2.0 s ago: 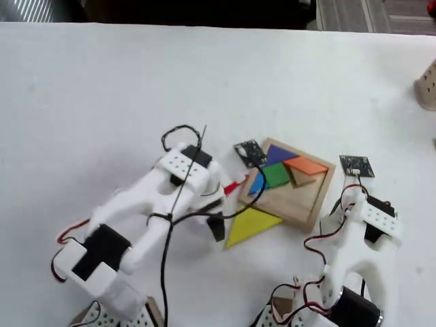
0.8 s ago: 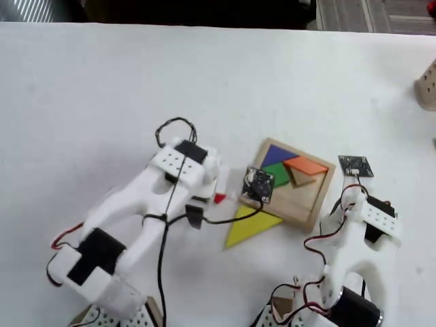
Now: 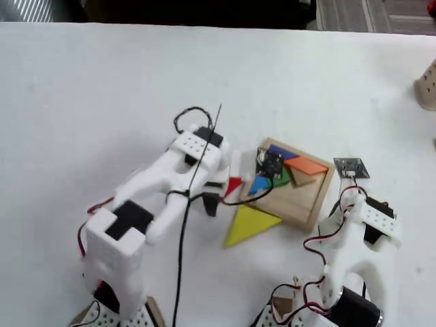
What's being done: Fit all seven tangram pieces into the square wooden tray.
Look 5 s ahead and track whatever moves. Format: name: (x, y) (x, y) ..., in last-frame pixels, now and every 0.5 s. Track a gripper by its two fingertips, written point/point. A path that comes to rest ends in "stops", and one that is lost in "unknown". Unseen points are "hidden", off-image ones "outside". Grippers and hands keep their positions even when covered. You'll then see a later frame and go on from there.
red triangle: (223, 184) (223, 184) (223, 184) (225, 181) (216, 169) (204, 163) stops
left gripper: (211, 183)/(212, 216) (214, 183)/(215, 214) (215, 184)/(217, 210) (217, 180)/(218, 206) (214, 173)/(217, 195) (196, 161)/(199, 171) (195, 153)/(210, 174) (197, 155)/(211, 180) (201, 154)/(219, 179) stops

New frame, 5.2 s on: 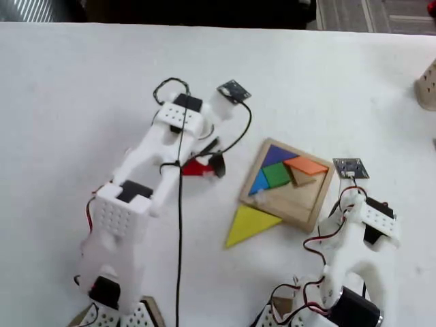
red triangle: (202, 162) (205, 159) (208, 157) (213, 151) (213, 146) stops
left gripper: (201, 151)/(221, 177) (201, 154)/(215, 175) (201, 157)/(209, 172) (202, 154)/(212, 167) (207, 137)/(234, 158) (212, 138)/(235, 157) (205, 138)/(221, 152) (198, 139)/(206, 147) (199, 141)/(204, 145) (212, 144)/(218, 148) (221, 142)/(228, 145)

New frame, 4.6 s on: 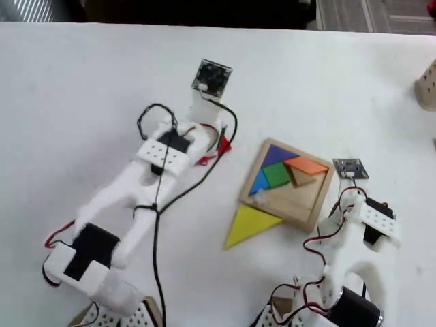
red triangle: (213, 146) (213, 145) (212, 148) (210, 156) (205, 171) (200, 184) (195, 183) (193, 183) (193, 184) (193, 185) (194, 188)
left gripper: (215, 145)/(221, 149) (223, 141)/(230, 145) (218, 142)/(225, 145) (207, 149)/(215, 151) (212, 171)/(219, 174) (212, 187)/(222, 192) (195, 181)/(220, 187) (185, 178)/(218, 188) (180, 173)/(207, 186) (183, 174)/(210, 188) (188, 176)/(216, 193)

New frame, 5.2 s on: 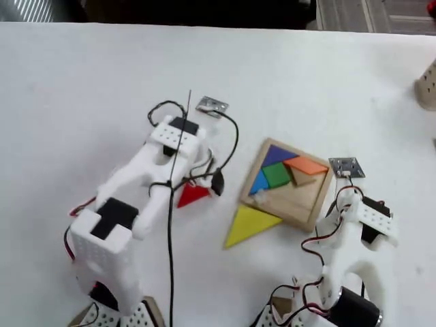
red triangle: (194, 189) (194, 189) (195, 190) (195, 190) (198, 191) (198, 191) (198, 191) (196, 191) (194, 191) (194, 191) (178, 172)
left gripper: (190, 176)/(219, 196) (188, 178)/(218, 193) (186, 180)/(218, 191) (184, 182)/(218, 188) (187, 183)/(222, 190) (186, 183)/(225, 190) (182, 181)/(221, 188) (184, 183)/(221, 191) (185, 184)/(221, 193) stops

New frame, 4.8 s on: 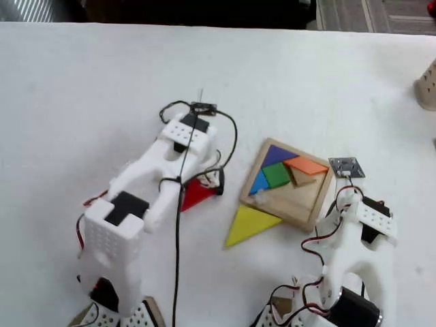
red triangle: (194, 191) (154, 144) (138, 125) (138, 125) (138, 125) (139, 126) (141, 131) (144, 136) (150, 164) (145, 194) (140, 202)
left gripper: (186, 183)/(219, 195) (190, 185)/(208, 193) (179, 167)/(190, 173) (157, 138)/(167, 140) (138, 113)/(147, 113) (133, 109)/(141, 109) (135, 118)/(142, 118) (136, 127)/(144, 127) (145, 154)/(153, 155) (149, 184)/(157, 186) (106, 199)/(113, 199)
right gripper: (319, 229)/(326, 231) (319, 229)/(326, 231) (319, 229)/(326, 231) (319, 229)/(326, 231) (319, 229)/(326, 231) (319, 229)/(326, 231) (319, 229)/(326, 231) (319, 229)/(326, 231) (319, 229)/(326, 231) (319, 229)/(326, 231) (299, 229)/(305, 229)

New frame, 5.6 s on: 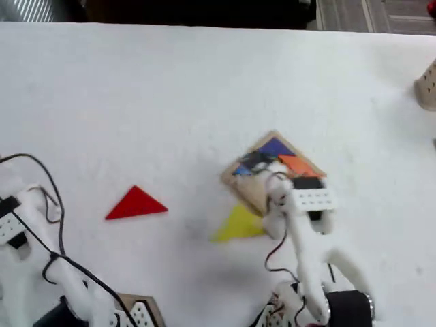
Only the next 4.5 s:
red triangle: (136, 205) (136, 205) (136, 205) (136, 204) (134, 202) (132, 197) (130, 192) (128, 189) (141, 193) (146, 198)
left gripper: (41, 211)/(48, 207) (37, 222)/(44, 217) (34, 220)/(40, 215) (22, 226)/(28, 220) (11, 232)/(16, 226) outside outside outside outside outside
right gripper: (268, 230)/(275, 227) (193, 235)/(196, 227) (145, 230)/(145, 221) (137, 221)/(135, 205) (137, 219)/(133, 190) (136, 216)/(134, 169) (129, 212)/(131, 154) (119, 209)/(125, 151) (119, 211)/(121, 151) (118, 212)/(125, 154)

